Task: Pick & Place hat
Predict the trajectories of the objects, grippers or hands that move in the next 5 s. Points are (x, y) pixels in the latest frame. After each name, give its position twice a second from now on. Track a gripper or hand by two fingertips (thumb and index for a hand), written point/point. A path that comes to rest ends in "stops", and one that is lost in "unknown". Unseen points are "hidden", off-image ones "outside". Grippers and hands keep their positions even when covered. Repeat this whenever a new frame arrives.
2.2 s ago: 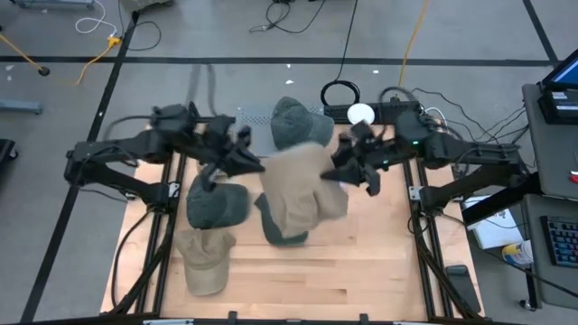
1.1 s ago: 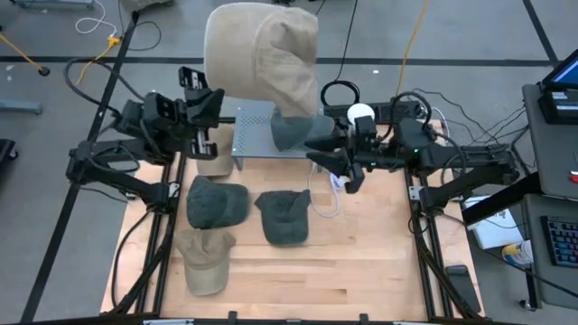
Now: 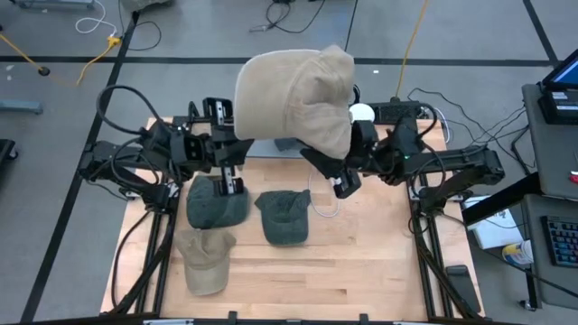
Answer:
tan baseball cap: (296, 99) (296, 97) (299, 101) (300, 117) (325, 164) (317, 200) (302, 233) (289, 260) (293, 268) stops
robot's left gripper: (250, 138)/(251, 139) (243, 136)/(243, 137) (257, 137)/(257, 138) (273, 150)/(271, 162) (257, 168)/(253, 179) (274, 176)/(272, 186) (279, 210)/(275, 218) (291, 215)/(287, 224) (287, 225)/(281, 234) (292, 221)/(281, 237) (291, 221)/(282, 233)
robot's right gripper: (302, 148)/(299, 137) (303, 142)/(301, 131) (306, 141)/(304, 134) (308, 156)/(308, 156) (347, 184)/(347, 184) (335, 234)/(335, 234) (318, 257)/(318, 257) (315, 261)/(315, 261) (320, 267)/(320, 267) (320, 268)/(320, 268) (324, 272)/(324, 272)

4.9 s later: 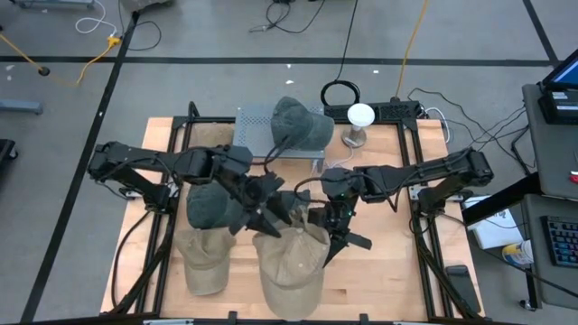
tan baseball cap: (292, 268) (293, 269) (292, 257) (289, 256) (287, 253) (284, 246) (266, 218) (262, 190) (250, 150) (235, 138) (245, 141)
robot's left gripper: (290, 224)/(280, 237) (291, 223)/(284, 234) (293, 224)/(284, 234) (294, 215)/(290, 229) (289, 230)/(288, 231) (274, 231)/(274, 231) (253, 202)/(253, 203) (249, 173)/(249, 173) (245, 143)/(245, 143) (233, 118)/(233, 118) (241, 118)/(241, 118)
robot's right gripper: (321, 269)/(321, 269) (322, 269)/(322, 269) (318, 259)/(318, 259) (315, 257)/(315, 257) (313, 255)/(313, 255) (314, 253)/(312, 251) (335, 248)/(329, 242) (327, 198)/(325, 187) (324, 178)/(325, 166) (324, 167)/(326, 154) (324, 150)/(327, 137)

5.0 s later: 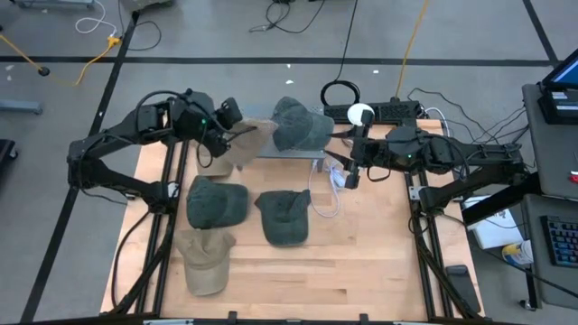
tan baseball cap: (246, 141) (247, 140) (248, 139) (250, 136) (253, 133) (253, 132) (243, 138) (230, 146) (217, 154) stops
human hand: outside outside (199, 322)/(193, 318) (216, 319)/(207, 314) (232, 315)/(221, 309) (240, 313)/(226, 306) (230, 309)/(215, 306) outside outside outside outside
robot's left gripper: (242, 119)/(241, 119) (239, 116)/(239, 116) (254, 108)/(254, 108) (262, 97)/(262, 97) (264, 105)/(263, 106) (264, 100)/(260, 103) (268, 94)/(263, 100) (257, 88)/(258, 96) (237, 117)/(244, 121) (227, 152)/(233, 154) (219, 179)/(229, 180)

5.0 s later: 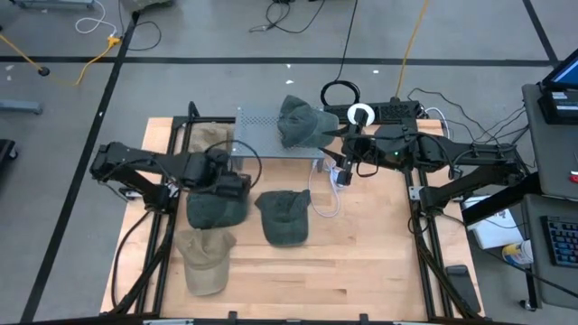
tan baseball cap: (215, 154) (213, 154) (211, 153) (212, 152) (216, 145) (223, 125) (231, 105) (246, 104) (257, 112) (262, 117) (265, 123)
robot's left gripper: (219, 179)/(229, 180) (201, 181)/(216, 178) (202, 171)/(217, 167) (207, 171)/(214, 169) (201, 164)/(202, 163) (197, 135)/(197, 135) (212, 107)/(212, 107) (230, 109)/(230, 109) (242, 118)/(243, 119) (247, 124)/(248, 126) (247, 126)/(249, 129)

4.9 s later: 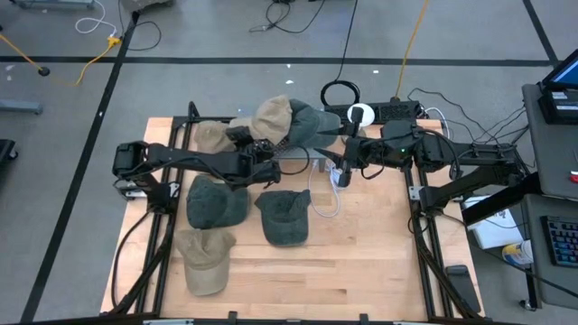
tan baseball cap: (265, 122) (265, 125) (265, 127) (266, 128) (267, 128) (268, 131) (269, 133) (270, 135) (270, 134) (264, 131) (262, 131)
robot's left gripper: (248, 127)/(249, 129) (246, 125)/(250, 132) (244, 127)/(251, 138) (247, 134)/(255, 149) (246, 141)/(254, 157) (245, 139)/(253, 153) (237, 138)/(247, 153) (255, 142)/(261, 158) (272, 118)/(277, 135) (263, 108)/(269, 124) (258, 103)/(265, 118)

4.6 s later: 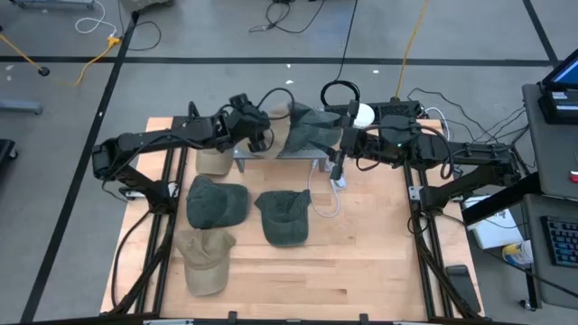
dark green baseball cap: (284, 217) (284, 217) (284, 217) (284, 217) (284, 217) (284, 217) (284, 217) (284, 216) (286, 215) (286, 217) (299, 225)
robot's left gripper: (258, 107)/(264, 123) (261, 105)/(268, 121) (257, 106)/(267, 121) (245, 141)/(254, 154) (238, 190)/(242, 203) (231, 215)/(232, 229) (229, 219)/(230, 234) stops
robot's right gripper: (307, 139)/(311, 125) (307, 139)/(311, 125) (307, 139)/(310, 125) (306, 144)/(309, 131) (298, 190)/(298, 177) (282, 202)/(286, 188) (280, 198)/(285, 187) (285, 200)/(289, 189) (289, 200)/(294, 190) (292, 201)/(293, 200) (298, 200)/(298, 199)

